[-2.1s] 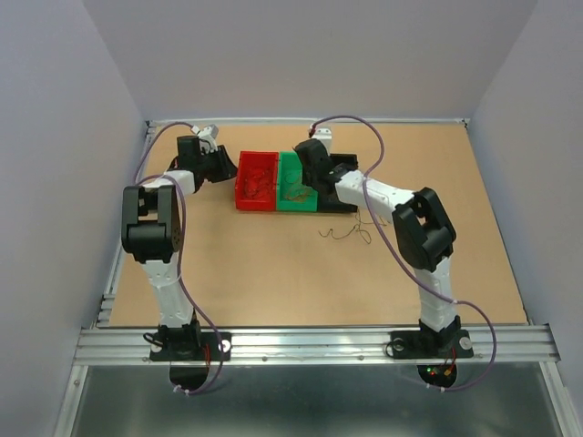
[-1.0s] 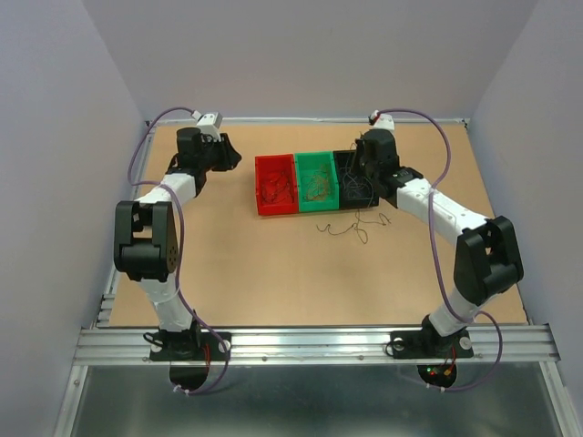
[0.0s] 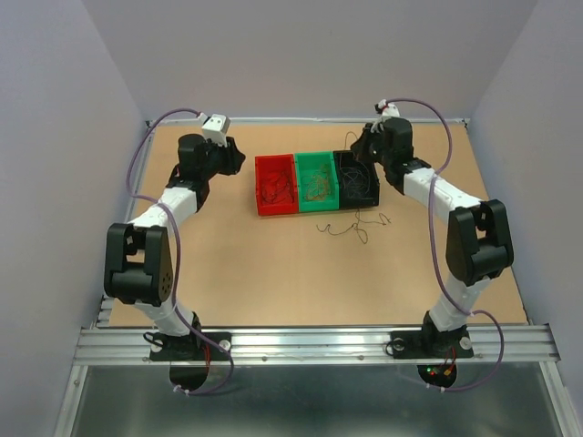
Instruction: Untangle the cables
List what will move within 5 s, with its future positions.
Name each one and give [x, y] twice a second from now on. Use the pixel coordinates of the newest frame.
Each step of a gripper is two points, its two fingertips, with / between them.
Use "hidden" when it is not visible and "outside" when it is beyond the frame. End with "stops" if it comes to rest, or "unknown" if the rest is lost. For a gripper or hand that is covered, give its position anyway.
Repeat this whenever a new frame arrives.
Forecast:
thin dark cable: [354, 227] [354, 227] [354, 227] [354, 227] [354, 227] [351, 229] [333, 232] [302, 225] [255, 185] [256, 180] [270, 177]
robot's left gripper: [237, 154]/[245, 156] [247, 152]/[255, 155] [252, 157]/[263, 162] [247, 156]/[275, 172] [243, 152]/[272, 168] [244, 152]/[272, 168] [245, 153]/[273, 170] [242, 154]/[270, 169] [184, 145]/[212, 143] [184, 144]/[212, 142] [190, 142]/[217, 142]
robot's right gripper: [350, 147]/[350, 147] [355, 192]/[355, 192] [342, 188]/[348, 188] [337, 174]/[365, 176] [362, 211]/[392, 216] [346, 227]/[374, 230] [323, 237]/[323, 237] [309, 233]/[309, 233] [255, 175]/[255, 175] [254, 184]/[254, 184] [280, 171]/[280, 171]

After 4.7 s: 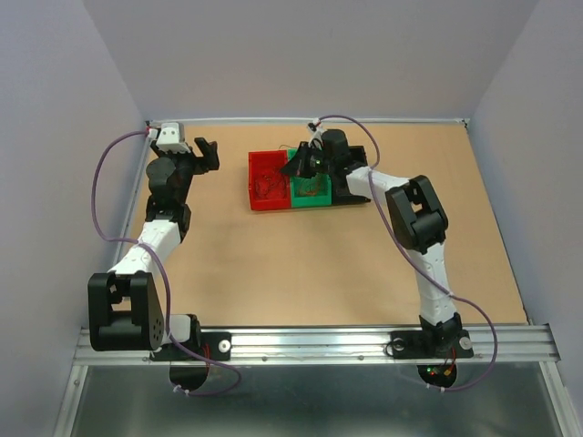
thin dark cable: [276, 173] [265, 181] [265, 192] [272, 202] [276, 206] [277, 205] [278, 203] [280, 199] stops
robot's left gripper: [187, 143]/[214, 142] [195, 142]/[223, 143] [194, 143]/[222, 144] [197, 146]/[224, 147] [217, 146]/[245, 152] [212, 145]/[239, 150] [205, 147]/[231, 149] stops
robot's right gripper: [279, 172]/[279, 172] [278, 168]/[278, 168] [265, 187]/[265, 187] [284, 207]/[288, 206] [283, 201]/[295, 198] [263, 219]/[281, 205] [259, 242]/[270, 221] [256, 227]/[262, 212] [258, 221]/[258, 221] [273, 190]/[273, 190] [276, 208]/[277, 207]

